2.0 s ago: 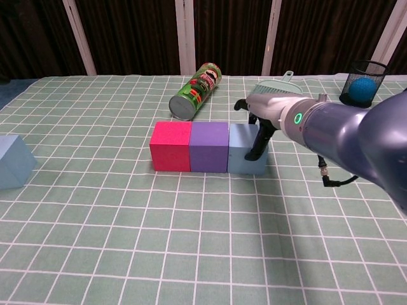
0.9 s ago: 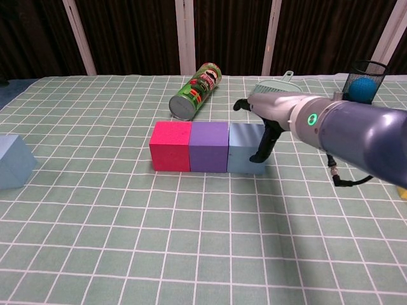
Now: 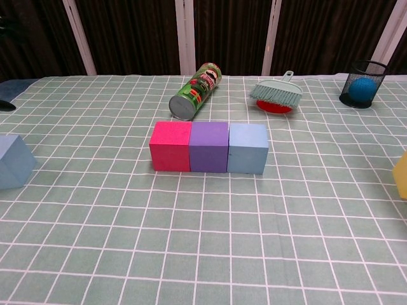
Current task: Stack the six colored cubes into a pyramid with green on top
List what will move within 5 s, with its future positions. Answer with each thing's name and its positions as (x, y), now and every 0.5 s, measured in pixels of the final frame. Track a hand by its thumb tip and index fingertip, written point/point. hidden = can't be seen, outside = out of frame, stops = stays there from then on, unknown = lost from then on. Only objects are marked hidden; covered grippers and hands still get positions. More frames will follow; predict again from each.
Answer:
red cube: (171, 146) (171, 146) (171, 146) (171, 146) (171, 146) (171, 146) (176, 146) (179, 147) stops
purple cube: (209, 147) (209, 147) (209, 147) (209, 147) (209, 147) (209, 147) (214, 147) (218, 148) stops
light blue cube: (248, 148) (248, 148) (248, 148) (248, 148) (248, 148) (248, 148) (252, 149) (256, 149) stops
left robot hand: (15, 108)/(28, 39) (34, 123)/(62, 74) (64, 155)/(97, 113) (90, 178)/(125, 141) (107, 183)/(140, 146) (120, 186)/(151, 149) (129, 187)/(158, 150) (127, 186)/(157, 146) (118, 177)/(149, 129) (59, 110)/(67, 39) (26, 73)/(17, 0)

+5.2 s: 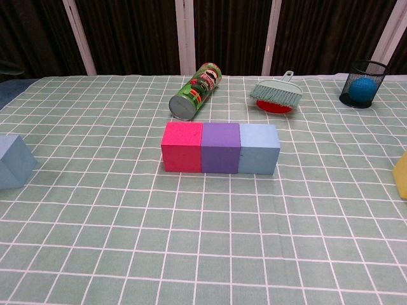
yellow cube: (404, 174) (404, 174) (403, 173) (382, 135) (296, 113) (249, 100) (244, 114) (247, 115) (243, 113) (245, 116) (247, 116)
right robot hand: outside outside outside (394, 142)/(376, 87) (305, 119)/(284, 65) (251, 105)/(238, 54) (245, 118)/(237, 68) (247, 119)/(240, 70) (244, 118)/(233, 67) (245, 121)/(235, 70) (247, 121)/(238, 70)

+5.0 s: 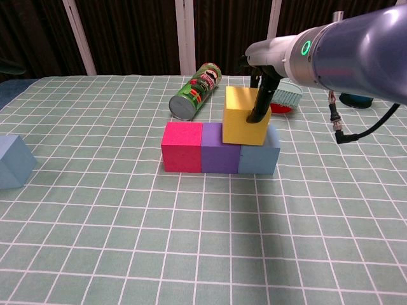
right robot hand: (247, 121)/(238, 70) (247, 122)/(237, 71) (248, 122)/(238, 71) (249, 122)/(240, 71) (252, 123)/(240, 72) (252, 124)/(240, 75) (252, 125)/(240, 76) (255, 121)/(240, 88) (257, 142)/(238, 89) (265, 139)/(244, 85) (298, 119)/(278, 60)

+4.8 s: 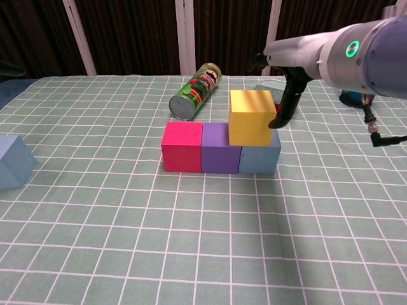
light blue cube: (11, 162) (11, 162) (11, 162) (11, 162) (11, 162) (11, 162) (11, 162) (11, 162) (11, 157) (19, 137) (48, 103)
left robot hand: (25, 72)/(13, 0) (24, 80)/(24, 1) (23, 86)/(27, 8) (17, 97)/(31, 14) outside outside outside outside (0, 166)/(12, 109) (4, 143)/(20, 83) (31, 104)/(57, 46)
right robot hand: (269, 126)/(249, 70) (342, 109)/(322, 46) outside outside outside outside outside outside outside outside outside

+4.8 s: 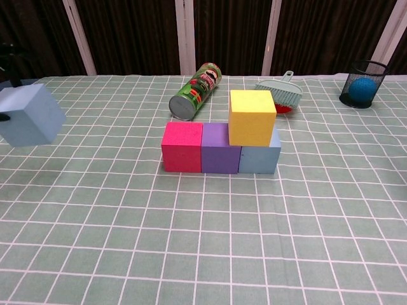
light blue cube: (29, 115) (77, 91) (126, 94) (166, 103) (182, 104) (193, 109) (198, 110) (203, 112) (208, 115) stops
left robot hand: (10, 118)/(31, 58) (64, 89)/(93, 34) (119, 90)/(143, 43) (163, 100)/(184, 55) (181, 100)/(198, 55) (193, 106)/(209, 60) (199, 107)/(215, 61) (204, 110)/(221, 64) (209, 112)/(226, 66) stops

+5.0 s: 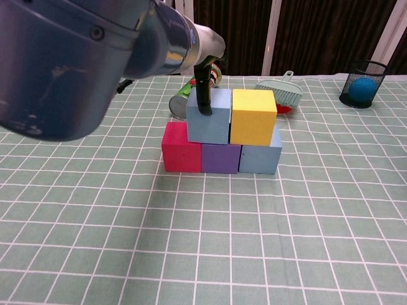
left robot hand: (209, 114)/(226, 67) (208, 113)/(225, 66) (207, 114)/(225, 67) (209, 116)/(226, 68) (209, 116)/(227, 68) (208, 115)/(226, 67) (207, 116)/(225, 67) (208, 116)/(226, 68) (210, 117)/(227, 69) (209, 121)/(227, 70) (204, 123)/(223, 65)

